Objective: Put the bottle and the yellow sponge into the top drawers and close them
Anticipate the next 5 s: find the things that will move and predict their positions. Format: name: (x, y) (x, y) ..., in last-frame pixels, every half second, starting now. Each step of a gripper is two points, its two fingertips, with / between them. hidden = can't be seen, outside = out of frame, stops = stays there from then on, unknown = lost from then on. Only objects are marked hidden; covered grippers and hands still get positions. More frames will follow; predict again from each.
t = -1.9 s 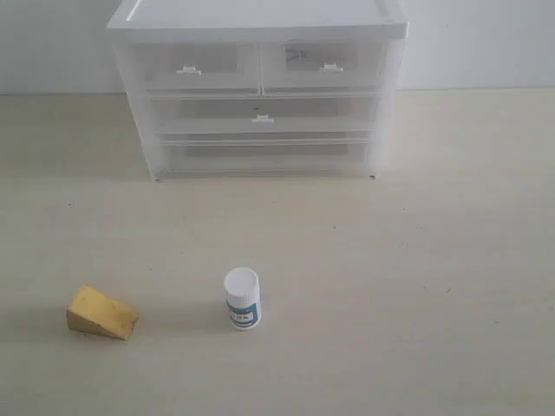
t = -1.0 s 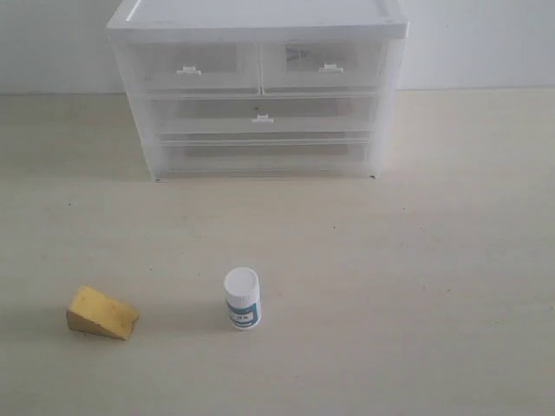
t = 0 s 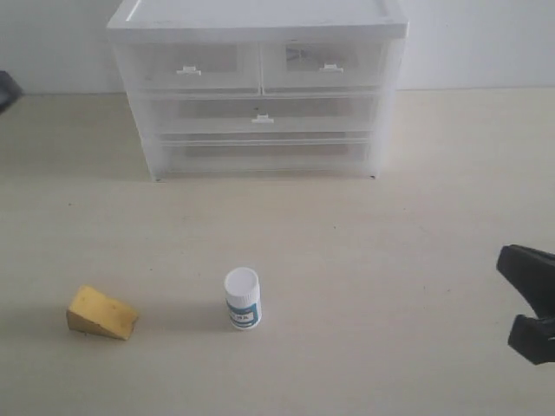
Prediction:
yellow wedge sponge: (101, 313) (101, 313) (101, 313) (101, 313) (101, 313) (101, 313) (101, 313) hidden (99, 69) hidden hidden
small clear plastic drawer: (192, 67) (192, 67) (188, 73) (178, 107) (177, 121) stops
robot's left gripper: outside (185, 55)/(191, 31) (200, 46)/(201, 42) (187, 121)/(188, 117) (208, 218)/(209, 217) outside outside outside outside stops
robot's right gripper: (515, 258)/(515, 258) (471, 271)/(471, 271) (471, 266)/(471, 266) (471, 265)/(471, 265) (433, 257)/(433, 257) (152, 343)/(201, 290) (75, 347)/(121, 280) (105, 313)/(125, 275) (108, 95)/(142, 68) (124, 106)/(187, 71) (144, 211)/(147, 204)

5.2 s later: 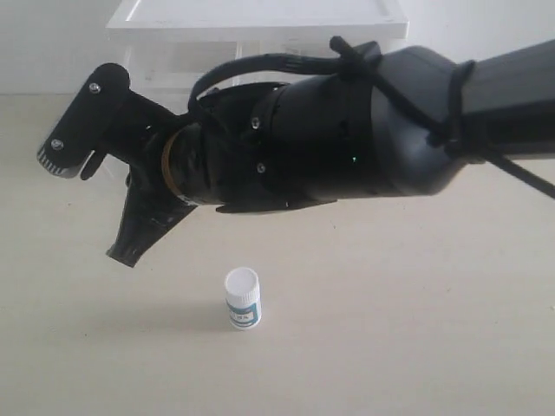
small clear plastic drawer: (177, 121) (182, 93) (191, 70) stops
small clear plastic drawer: (326, 65) (326, 65) (326, 65) (326, 65) (326, 65) (327, 74) (330, 94) (330, 108) stops
robot's right gripper: (145, 182)/(149, 176) (174, 125)/(178, 120) (200, 66)/(204, 63) (274, 45)/(274, 45) (323, 69)/(336, 97) (335, 52)/(336, 85) (329, 94)/(330, 96) (309, 181)/(320, 193) (237, 331)/(278, 279) (240, 292)/(260, 266) (285, 66)/(313, 14)

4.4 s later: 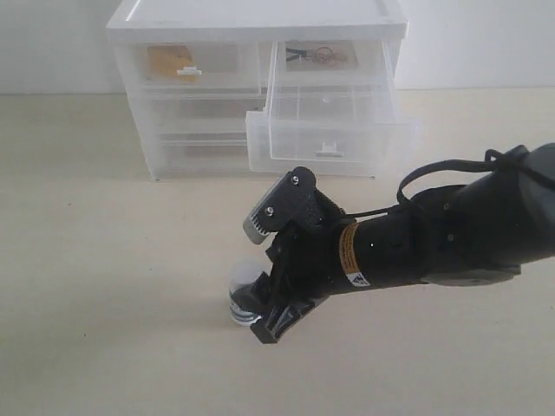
white bottle with blue label: (246, 294) hidden hidden hidden hidden hidden (312, 86) (311, 60) stops
small clear plastic drawer: (330, 108) (330, 108) (330, 108) (330, 107) (330, 98) (330, 90) (329, 81) (326, 65) stops
robot's right gripper: (235, 304)/(268, 258) (205, 242)/(227, 198) (323, 66)/(325, 22) (320, 93)/(320, 12) (308, 104)/(308, 104) (317, 100)/(317, 100) (333, 80)/(333, 80) (347, 52)/(347, 52) (449, 45)/(449, 45) outside (543, 290)/(543, 290)

